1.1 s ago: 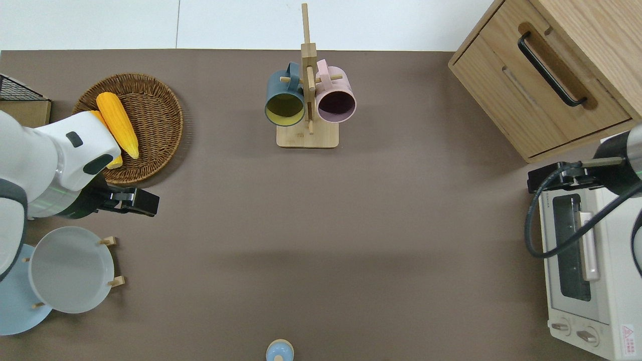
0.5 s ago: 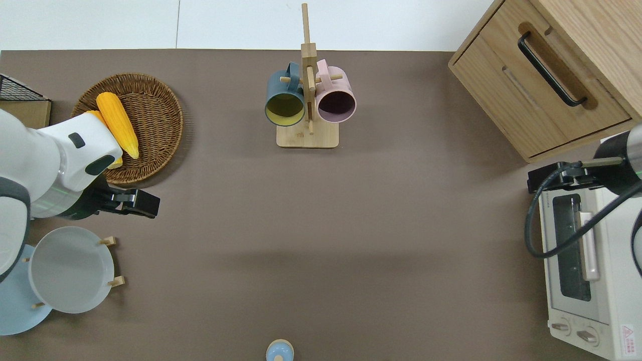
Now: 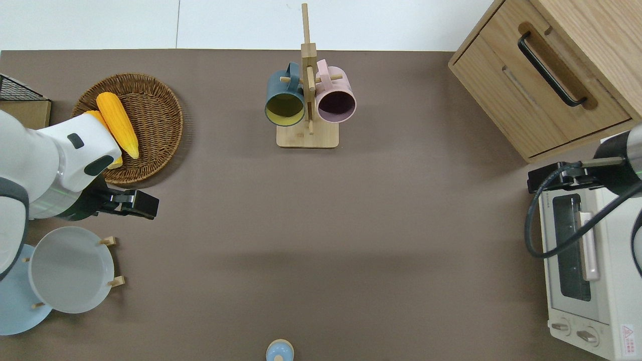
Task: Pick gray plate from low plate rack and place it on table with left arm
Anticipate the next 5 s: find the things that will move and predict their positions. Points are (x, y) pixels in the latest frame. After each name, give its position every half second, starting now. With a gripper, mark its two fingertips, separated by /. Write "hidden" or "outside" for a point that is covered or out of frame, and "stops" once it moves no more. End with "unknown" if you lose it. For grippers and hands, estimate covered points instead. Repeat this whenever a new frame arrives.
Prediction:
gray plate: (71, 270) (71, 270) (71, 270) (71, 270) (71, 270) (71, 270) (71, 270) (70, 270) (70, 274) (84, 270) (98, 267)
robot's left gripper: (151, 213)/(100, 210) (124, 216)/(69, 213) (49, 228)/outside (36, 245)/outside (45, 257)/outside (61, 265)/(12, 265) (67, 269)/(23, 270) (57, 268)/(51, 268) (57, 270)/(53, 270) (38, 269)/(33, 269) (54, 267)/(50, 267)

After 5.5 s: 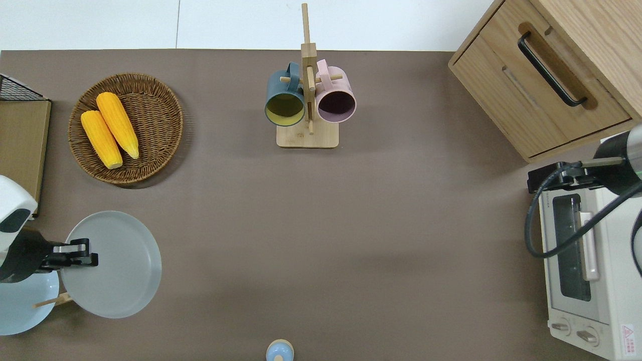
gray plate: (111, 264) (150, 257) (181, 254) (198, 259) (206, 260) (212, 262) stops
robot's left gripper: (94, 261)/(91, 262) (133, 255)/(131, 256) (166, 249)/(164, 250) (183, 256)/(182, 256) (194, 258)/(193, 259) (206, 258)/(194, 259) (208, 256)/(184, 258) (194, 246)/(166, 248) (177, 235)/(139, 237) (140, 231)/(92, 233) (108, 226)/(53, 228)

